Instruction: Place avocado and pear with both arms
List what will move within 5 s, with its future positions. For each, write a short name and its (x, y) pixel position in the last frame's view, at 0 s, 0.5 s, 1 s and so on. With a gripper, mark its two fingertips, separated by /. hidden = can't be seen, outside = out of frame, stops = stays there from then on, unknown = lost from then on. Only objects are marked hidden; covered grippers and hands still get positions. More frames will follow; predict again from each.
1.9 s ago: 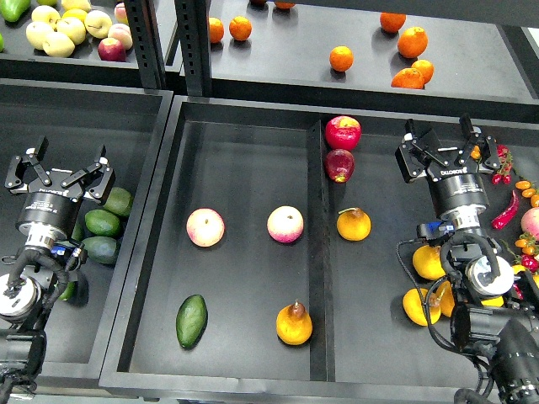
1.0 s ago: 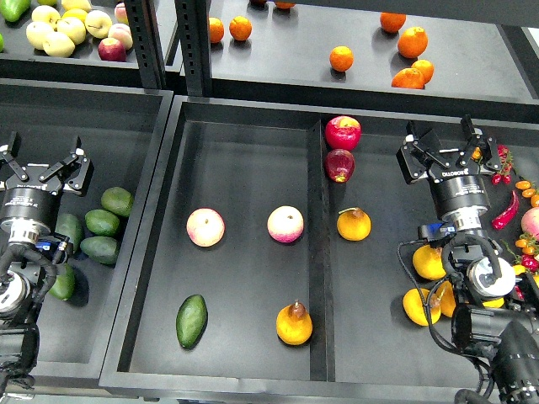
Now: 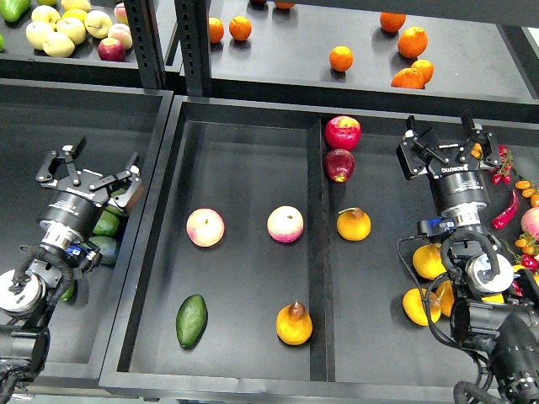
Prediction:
dark green avocado: (191, 321) (191, 321) (191, 321) (191, 321) (191, 321) (191, 321) (191, 321) (191, 321) (191, 321) (197, 317) (202, 306)
robot's left gripper: (133, 148)/(173, 177) (155, 156)/(173, 202) (201, 243)/(184, 287) (180, 279)/(143, 300) (207, 300)/(166, 305) (199, 299)/(158, 301) (200, 304)/(160, 305) (203, 314)/(162, 316) (198, 323)/(160, 325) (201, 326)/(178, 328) (206, 306)/(187, 309)
robot's right gripper: (461, 122)/(413, 125) (453, 124)/(405, 128) (449, 126)/(402, 131) (446, 129)/(400, 135) (447, 131)/(400, 137) (454, 132)/(407, 136) (456, 130)/(409, 134) (460, 130)/(413, 133) stops

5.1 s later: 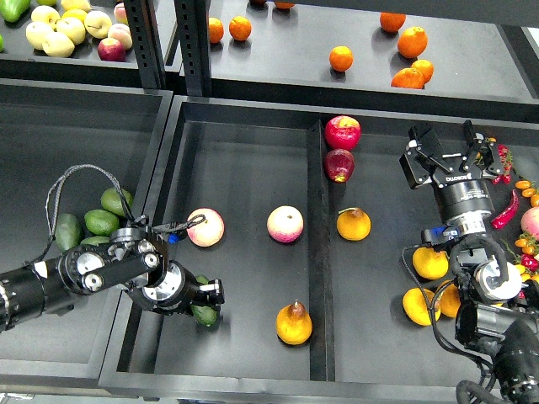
dark green avocado: (203, 301) (136, 248) (70, 237) (72, 244) (79, 256) (85, 268) stops
bright green avocado: (58, 279) (58, 279) (58, 279) (56, 281) (49, 285) (43, 289) stops
robot's left gripper: (197, 280)/(178, 285) (128, 231)/(108, 239) (73, 245)/(52, 256) (73, 257)/(48, 270) (78, 267)/(48, 282) (78, 264)/(41, 282) (85, 259)/(49, 278) (93, 254)/(57, 275) (102, 239)/(62, 262) (108, 235)/(69, 258) (111, 231)/(72, 255)
robot's right gripper: (464, 130)/(417, 133) (460, 132)/(413, 135) (458, 131)/(411, 135) (458, 131)/(411, 135) (457, 133)/(410, 137) (450, 136)/(403, 142) (366, 135)/(329, 166) (326, 143)/(317, 191) (298, 209)/(313, 252) (280, 240)/(304, 278) (293, 252)/(321, 287)

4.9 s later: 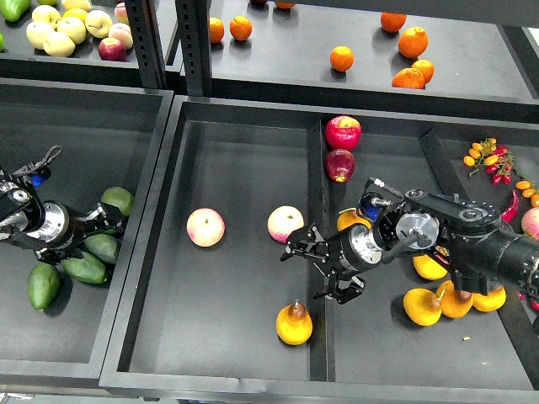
yellow-orange pear: (294, 324) (294, 324) (294, 324) (294, 324) (294, 324) (293, 318) (292, 307) (287, 281) (287, 262) (346, 273) (371, 307)
robot's left gripper: (110, 231)/(72, 255) (112, 232)/(74, 256) (112, 234)/(74, 258) (112, 235)/(74, 260) (113, 238)/(75, 262) (115, 239)/(77, 264) (118, 240)/(80, 264) stops
robot's right gripper: (291, 249)/(318, 285) (290, 269)/(320, 303) (296, 292)/(326, 325) (292, 288)/(320, 322) (289, 297)/(307, 322) (296, 298)/(303, 310) (303, 289)/(304, 291) (301, 269)/(301, 271) (320, 231)/(321, 233) (378, 260)/(379, 262) (387, 296)/(388, 299)

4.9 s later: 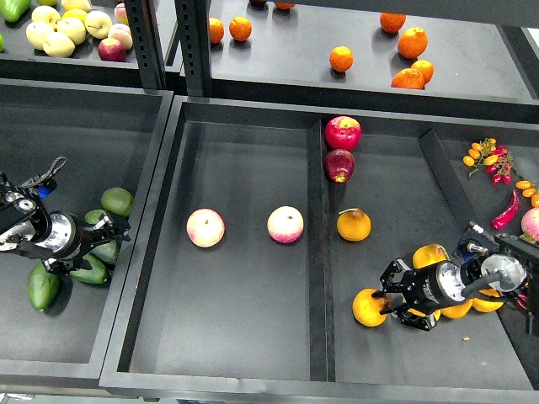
robot's left gripper: (118, 241)/(81, 266) (118, 241)/(81, 266) (119, 237)/(82, 262) (122, 218)/(87, 245) (166, 157)/(153, 200) (184, 144)/(195, 190) (163, 128)/(189, 168) (158, 120)/(195, 150) (113, 94)/(159, 114) (98, 101)/(145, 119) (83, 91)/(133, 109)
robot's right gripper: (385, 292)/(386, 295) (381, 284)/(391, 308) (371, 267)/(386, 302) (385, 227)/(398, 265) (427, 127)/(420, 173) (420, 106)/(399, 150) (380, 118)/(344, 145) (380, 115)/(341, 133) (399, 85)/(356, 99) (428, 79)/(382, 85) (446, 101)/(400, 105)

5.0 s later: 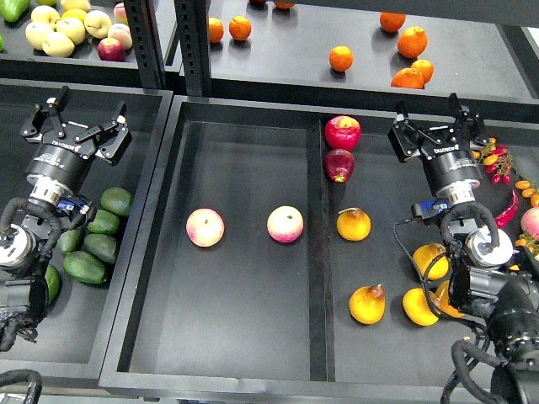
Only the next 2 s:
robot's left gripper: (82, 91)/(132, 109) (59, 91)/(112, 106) (48, 120)/(103, 137) (54, 159)/(107, 177) (50, 173)/(103, 191)
robot's right gripper: (448, 103)/(402, 107) (494, 122)/(446, 115) (470, 139)/(421, 142) (468, 188)/(419, 191) (469, 194)/(420, 197)

